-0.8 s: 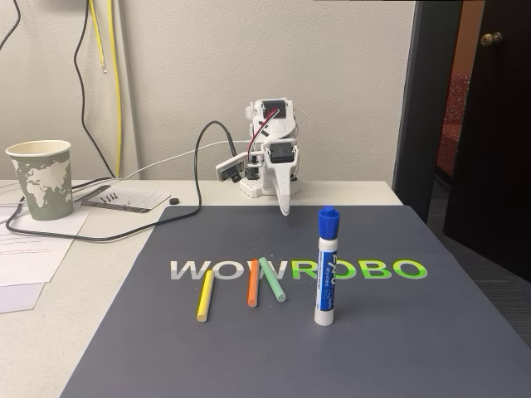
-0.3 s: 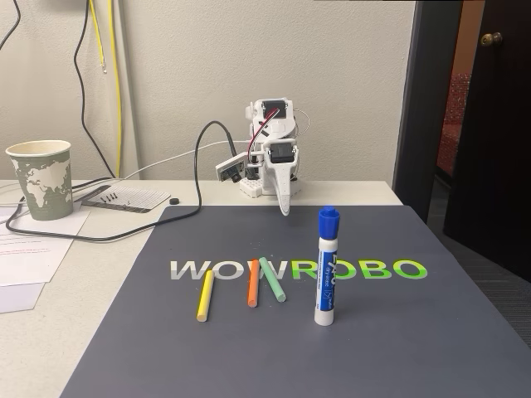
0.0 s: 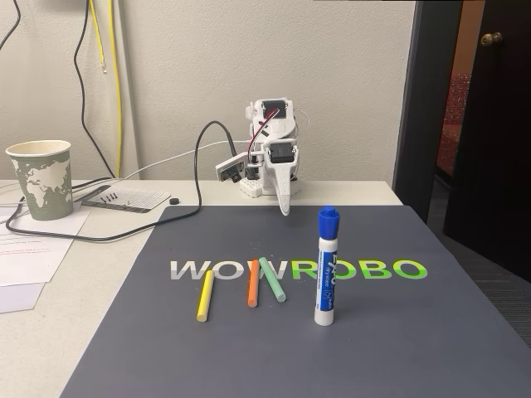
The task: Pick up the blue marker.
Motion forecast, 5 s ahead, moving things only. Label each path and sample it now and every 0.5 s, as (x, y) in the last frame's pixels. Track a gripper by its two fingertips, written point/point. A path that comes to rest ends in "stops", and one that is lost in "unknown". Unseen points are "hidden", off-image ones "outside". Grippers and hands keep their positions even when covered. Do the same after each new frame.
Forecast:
blue marker: (327, 266) (327, 266) (327, 266) (327, 266) (327, 266) (327, 266) (327, 266) (326, 266) (320, 266) (314, 266) (311, 263)
gripper: (286, 215)/(286, 215) (286, 215)/(286, 215) (270, 187)/(270, 187) (261, 195)/(261, 195) (270, 217)/(270, 217) (278, 248)/(278, 248) (285, 269)/(307, 265) (307, 279)/(339, 272) (312, 283)/(348, 275) (312, 289)/(337, 284) (313, 287)/(320, 285)

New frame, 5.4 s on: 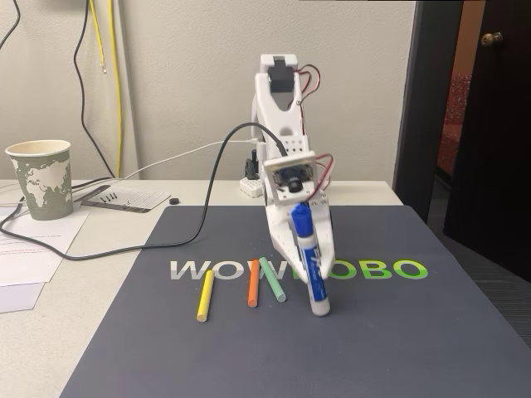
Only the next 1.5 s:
blue marker: (310, 260) (270, 124) (259, 116) (260, 124)
gripper: (314, 282)/(321, 280) (274, 150)/(278, 146) (248, 136)/(248, 132) (263, 142)/(262, 138)

